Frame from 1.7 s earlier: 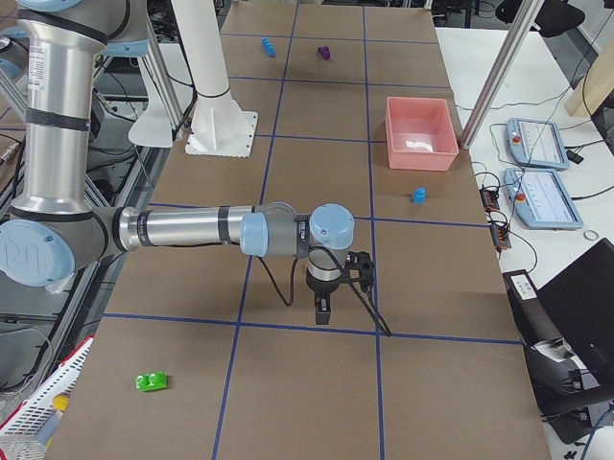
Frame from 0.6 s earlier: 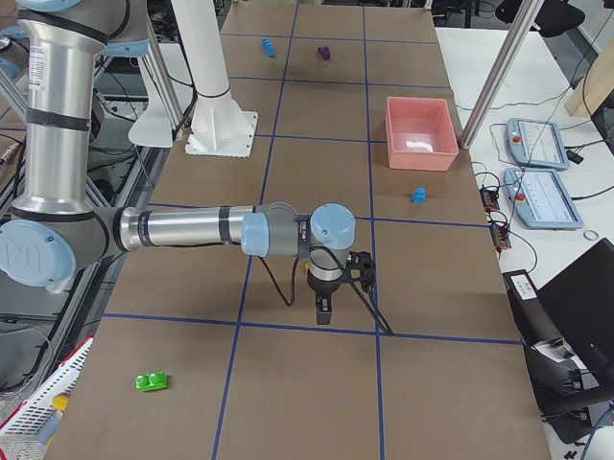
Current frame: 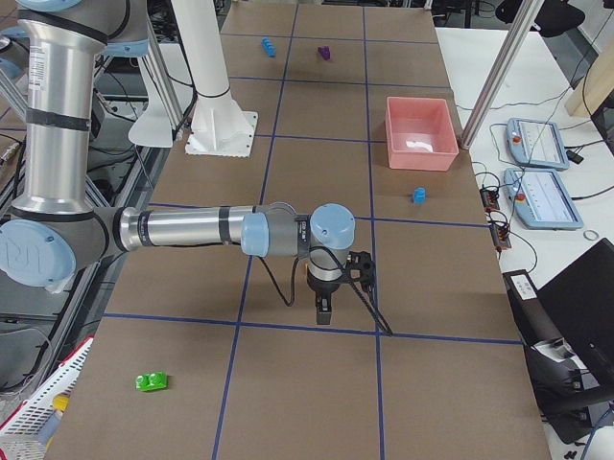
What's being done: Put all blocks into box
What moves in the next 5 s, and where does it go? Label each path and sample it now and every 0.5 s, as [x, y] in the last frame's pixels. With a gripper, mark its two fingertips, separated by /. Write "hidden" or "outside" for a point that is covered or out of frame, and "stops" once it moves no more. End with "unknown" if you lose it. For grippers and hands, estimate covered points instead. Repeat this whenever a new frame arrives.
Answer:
purple block: [324, 53] [324, 53] [324, 53] [324, 53] [324, 53] [324, 53] [324, 53] [341, 58] [359, 64] [376, 75] [389, 91]
robot's left gripper: outside outside/[345, 3] [345, 9]/[343, 15] [345, 27]/[337, 33] [337, 47]/[324, 53] [333, 53]/[319, 58] [329, 58]/[320, 61] [339, 61]/[334, 64] [362, 67]/[358, 70] [386, 79]/[384, 83] [395, 95]/[394, 99]
robot's right gripper: [319, 287]/[321, 319] [320, 285]/[322, 318] [321, 280]/[324, 313] [321, 266]/[325, 298] [321, 253]/[329, 284] [320, 252]/[329, 281] [319, 251]/[328, 279] stops

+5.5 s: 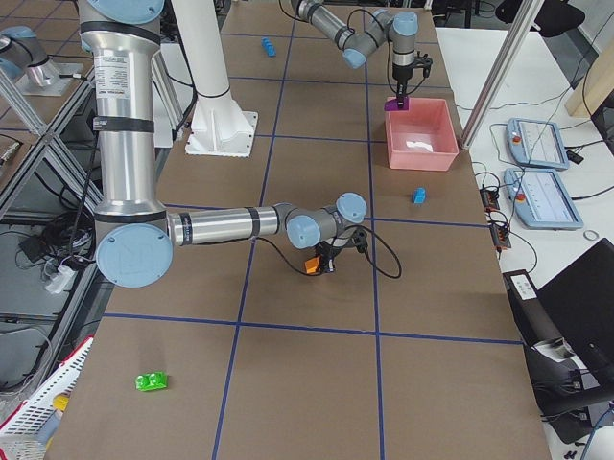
purple block: [396, 104] [401, 111] [406, 117] [410, 123] [412, 125] [413, 126] hidden hidden hidden [413, 125] [413, 125]
orange block: [314, 265] [349, 222] [383, 178] [418, 134] [413, 135] stops
robot's left gripper: [402, 107]/[401, 111] [409, 102]/[407, 112] [411, 90]/[409, 101] [389, 71]/[386, 79] [352, 49]/[346, 57] [321, 33]/[313, 41] [303, 32]/[291, 37] [292, 41]/[278, 45] [278, 50]/[265, 54] [274, 51]/[262, 55] [273, 52]/[263, 55]
robot's right gripper: [316, 260]/[319, 271] [325, 249]/[328, 258] [375, 190]/[377, 198] [422, 131]/[421, 138] [422, 116]/[420, 122] [419, 107]/[414, 122] [424, 103]/[418, 121] [419, 122]/[416, 143] [416, 137]/[413, 159] [387, 179]/[384, 203] [348, 221]/[347, 248]

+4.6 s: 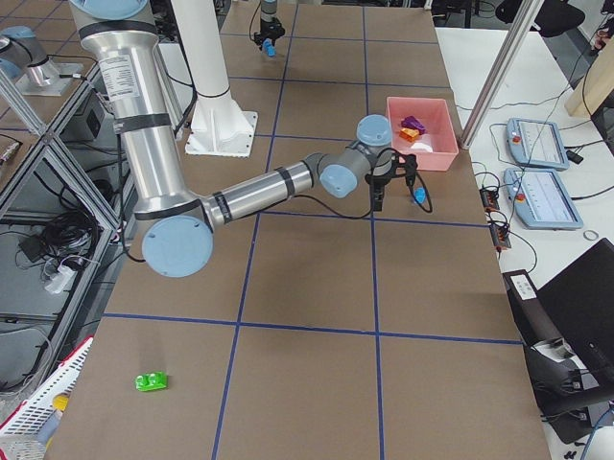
long blue block: [269, 47] [269, 47] [269, 47] [276, 49] [289, 52] [309, 57] [344, 64] [378, 71] [395, 78] [408, 85] [420, 91]
robot's left gripper: [274, 51]/[262, 55] [273, 52]/[264, 55] [272, 52]/[264, 55] [271, 53]/[266, 54] [281, 56]/[277, 57] [314, 61]/[310, 63] [347, 64]/[344, 67] [381, 74]/[380, 77] [401, 84]/[402, 88] [412, 89]/[413, 93] [423, 94]/[424, 97]
robot's right gripper: [379, 186]/[377, 211] [343, 227]/[342, 254] [316, 254]/[315, 283] [287, 278]/[286, 308] [243, 308]/[240, 340] [203, 342]/[199, 376] [172, 362]/[165, 397] [154, 367]/[144, 403] [157, 365]/[148, 399] [165, 368]/[162, 382] [194, 346]/[192, 359]

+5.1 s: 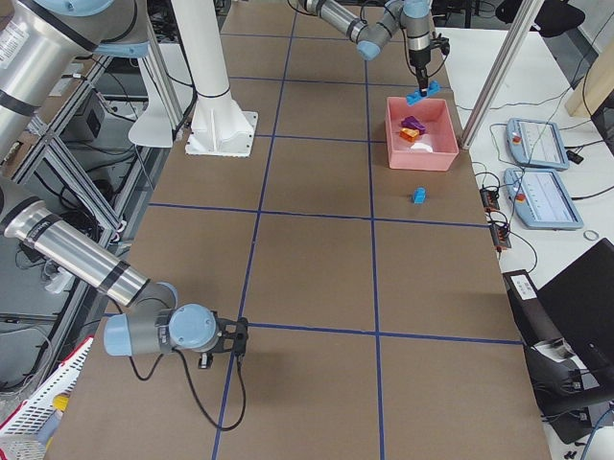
long blue block: [423, 93] [403, 127] [398, 132] stops
green block: hidden [343, 257] [387, 188] [422, 129] [416, 135] [409, 141] stops
small blue block: [418, 195] [418, 195] [418, 195] [418, 195] [418, 195] [418, 195] [418, 195] [418, 195] [418, 195] [426, 181] [433, 165]
robot's left gripper: [423, 96]/[425, 99] [422, 92]/[425, 102] [416, 81]/[419, 89] [393, 53]/[392, 60] [375, 39]/[372, 47] [367, 36]/[364, 44] [358, 24]/[355, 33] [352, 19]/[348, 28] [350, 18]/[346, 27] [344, 15]/[338, 24] [334, 4]/[328, 11]
robot's right gripper: [215, 336]/[214, 349] [339, 266]/[338, 277] [419, 166]/[417, 175] [434, 124]/[432, 131] [427, 117]/[425, 125] [441, 124]/[439, 143] [432, 164]/[433, 183] [419, 183]/[421, 201] [415, 192]/[416, 205] [421, 193]/[422, 200] [433, 174]/[433, 181]

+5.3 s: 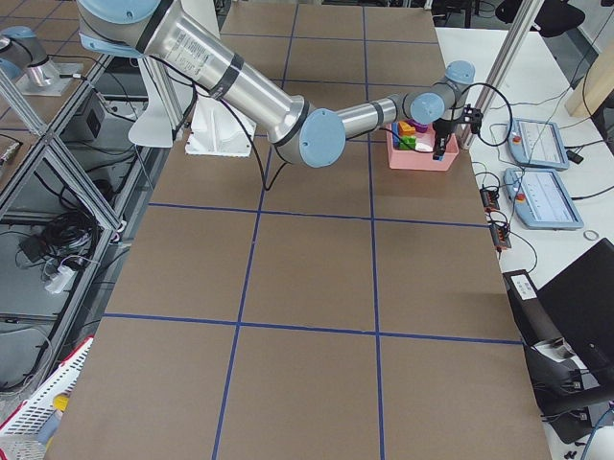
robot's left gripper: outside/[326, 5] outside outside outside outside outside outside stops
robot's right gripper: [435, 152]/[435, 158] [419, 134]/[418, 140] [420, 126]/[417, 139] [418, 141]/[415, 161] [397, 201]/[396, 227] [347, 276]/[348, 307] [331, 294]/[332, 328] [332, 289]/[333, 322] [334, 286]/[335, 319] [333, 288]/[333, 322] [330, 292]/[330, 326]

